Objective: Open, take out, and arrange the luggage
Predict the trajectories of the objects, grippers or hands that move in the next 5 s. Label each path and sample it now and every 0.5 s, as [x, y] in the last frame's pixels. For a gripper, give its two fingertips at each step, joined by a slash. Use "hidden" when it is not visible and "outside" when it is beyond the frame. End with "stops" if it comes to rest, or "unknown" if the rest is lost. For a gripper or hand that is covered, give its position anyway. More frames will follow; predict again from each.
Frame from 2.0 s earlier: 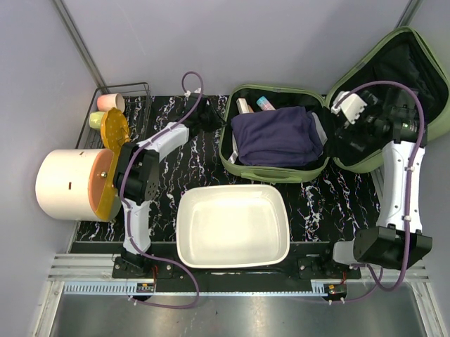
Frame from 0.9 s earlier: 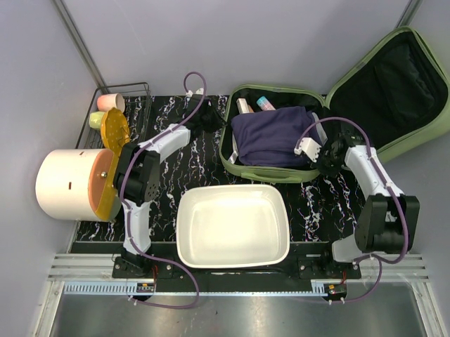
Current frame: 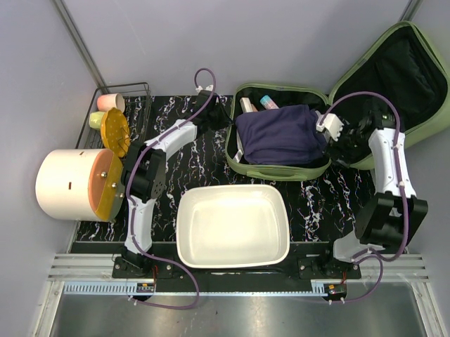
white plastic tub: [233, 226] [233, 226] [233, 226] [233, 226] [233, 226] [234, 220] [239, 216] [244, 213] stops
navy garment: [281, 135] [282, 134] [284, 134] [289, 133] [288, 133] [290, 134] stops
grey garment: [307, 134] [308, 134] [311, 133] [316, 133] [316, 133] hidden hidden [316, 133] stops
white towel: [268, 140] [269, 139] [272, 139] [279, 138] stops
robot's left gripper: [232, 124]/[233, 123] [233, 124]/[234, 123] [237, 123]/[238, 123] [238, 129]/[254, 130] [213, 166]/[218, 181] [230, 184]/[231, 187] [243, 163]/[249, 179] [197, 125]/[214, 131] [193, 112]/[210, 114] [239, 123]/[254, 116] [252, 129]/[266, 118]
robot's right gripper: [333, 163]/[342, 143] [311, 182]/[314, 168] [320, 169]/[320, 169] [330, 172]/[339, 154] [323, 156]/[338, 138] [305, 149]/[320, 133] [296, 146]/[310, 132] [257, 151]/[268, 132] [268, 148]/[269, 146] [277, 132]/[278, 131] [274, 149]/[282, 137]

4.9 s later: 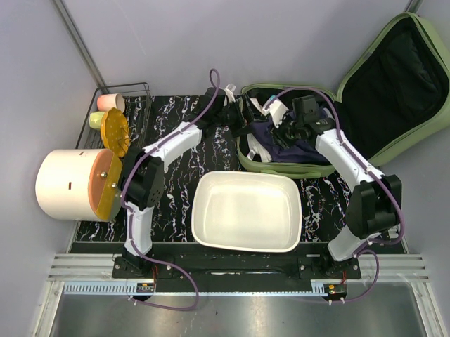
navy garment: [293, 135] [293, 134] [294, 134] [297, 134] [300, 135] [300, 134] [301, 135] [295, 139] [283, 155] [270, 180] [256, 201]
robot's left gripper: [253, 129]/[267, 118] [245, 130]/[259, 119] [244, 131]/[258, 121] [258, 133]/[272, 122] [272, 138]/[286, 126] [278, 136]/[285, 128] [282, 132]/[284, 131] [275, 126]/[277, 125] [261, 157]/[262, 155] [247, 195]/[249, 193] [219, 215]/[221, 214]
robot's right gripper: [275, 143]/[281, 136] [274, 158]/[282, 145] [282, 148]/[282, 148] [288, 136]/[289, 135] [289, 136]/[289, 135] [288, 139]/[288, 139] [298, 110]/[319, 100] [313, 105]/[336, 96] [312, 121]/[334, 112] [313, 134]/[336, 123] [309, 146]/[330, 135]

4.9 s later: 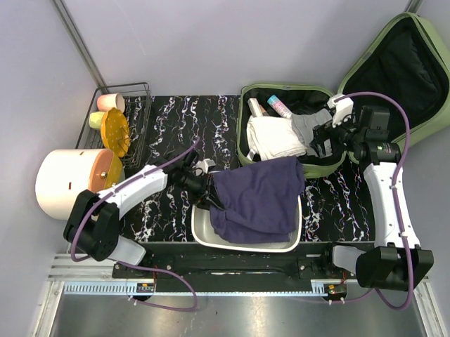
navy garment: [257, 200] [247, 209] [243, 212] stops
grey garment: [316, 133] [316, 133] [316, 133] [316, 133] [316, 133] [316, 134] [316, 133] [317, 130] [320, 123] [323, 114] [285, 156]
robot's left gripper: [222, 212]/[224, 211] [207, 204]/[224, 200] [189, 161]/[202, 164] [190, 147]/[203, 157] [188, 105]/[205, 115] [191, 108]/[207, 115] [190, 105]/[206, 112] [190, 109]/[206, 115] [190, 109]/[207, 115] [192, 108]/[207, 114] [192, 114]/[207, 120]
robot's right gripper: [311, 144]/[332, 133] [287, 174]/[301, 160] [263, 203]/[269, 190] [272, 213]/[279, 198] [298, 130]/[315, 121] [315, 147]/[329, 132] [317, 159]/[321, 142] [322, 145]/[322, 145] [330, 127]/[330, 127] [334, 112]/[334, 112] [300, 120]/[300, 120]

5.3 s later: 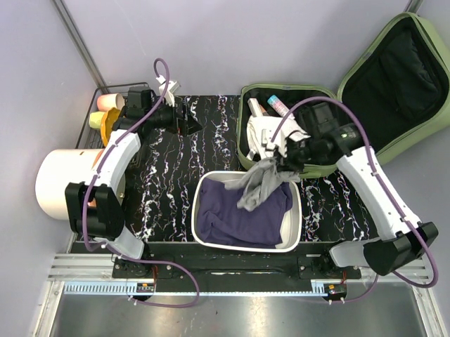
grey garment: [261, 183] [252, 192] [259, 203] stops
white towel: [279, 138] [279, 138] [279, 138] [279, 138] [279, 138] [279, 137] [281, 131] [282, 130] [282, 131] [283, 128] [284, 122]
robot's left gripper: [187, 121]/[202, 127] [186, 123]/[201, 129] [187, 130]/[202, 136] [188, 135]/[202, 144] [189, 122]/[203, 131] [190, 120]/[204, 128] [192, 119]/[206, 124] [192, 118]/[207, 123] [193, 117]/[207, 122] [192, 117]/[207, 122] [193, 114]/[207, 119]
robot's right gripper: [274, 168]/[274, 168] [255, 162]/[255, 162] [277, 226]/[271, 207] [266, 172]/[271, 149] [274, 158]/[282, 138] [275, 158]/[277, 144] [283, 134]/[285, 129] [281, 146]/[284, 138] [283, 146]/[286, 137] [287, 133]/[288, 132] [290, 116]/[290, 115]

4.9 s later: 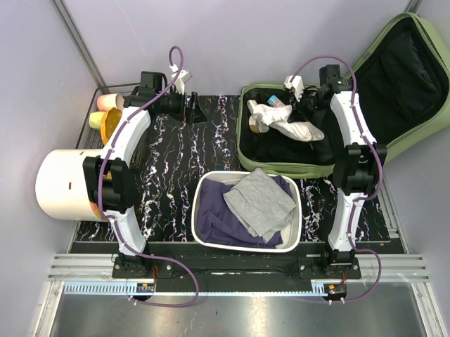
white towel: [285, 123] [276, 129] [247, 166] [234, 177] [240, 192] [241, 192] [242, 192] [243, 192] [246, 193] [250, 194] [250, 206]
robot's left gripper: [192, 114]/[207, 119] [195, 112]/[208, 122] [190, 112]/[203, 120] [182, 121]/[197, 129] [187, 131]/[200, 141] [206, 177]/[217, 186] [229, 192]/[224, 213] [231, 206]/[222, 224] [231, 209]/[230, 211] [245, 206]/[245, 206] [245, 210]/[246, 230]
robot's right gripper: [290, 119]/[291, 118] [286, 116]/[286, 115] [256, 163]/[256, 162] [249, 180]/[248, 178] [268, 206]/[256, 184] [260, 201]/[263, 181] [266, 182]/[278, 172] [265, 179]/[278, 170] [266, 178]/[279, 168] [267, 177]/[280, 167] [265, 180]/[276, 169]

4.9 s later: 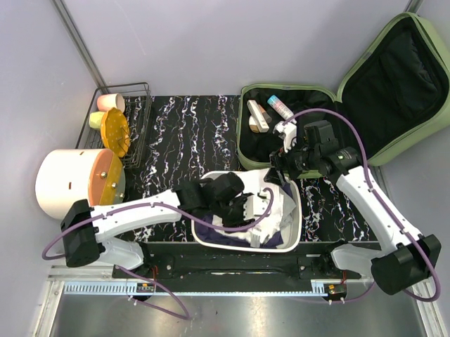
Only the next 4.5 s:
black garment: [289, 143] [289, 143] [289, 143] [289, 143] [298, 138] [307, 125] [299, 145] [265, 200] [259, 217] [264, 217]
robot's left gripper: [247, 216]/[247, 229] [219, 147]/[229, 168] [202, 139]/[215, 152] [201, 135]/[214, 146] [204, 131]/[217, 140] [204, 130]/[217, 139] [206, 130]/[219, 139] [201, 142]/[214, 151] [186, 142]/[201, 152] [157, 143]/[175, 153]
robot's right gripper: [265, 180]/[276, 169] [268, 150]/[282, 140] [268, 147]/[281, 135] [274, 153]/[277, 151] [296, 133]/[297, 133] [302, 113]/[303, 113] [304, 125]/[304, 124] [248, 210]/[249, 190] [237, 199]/[237, 176] [253, 206]/[256, 187]

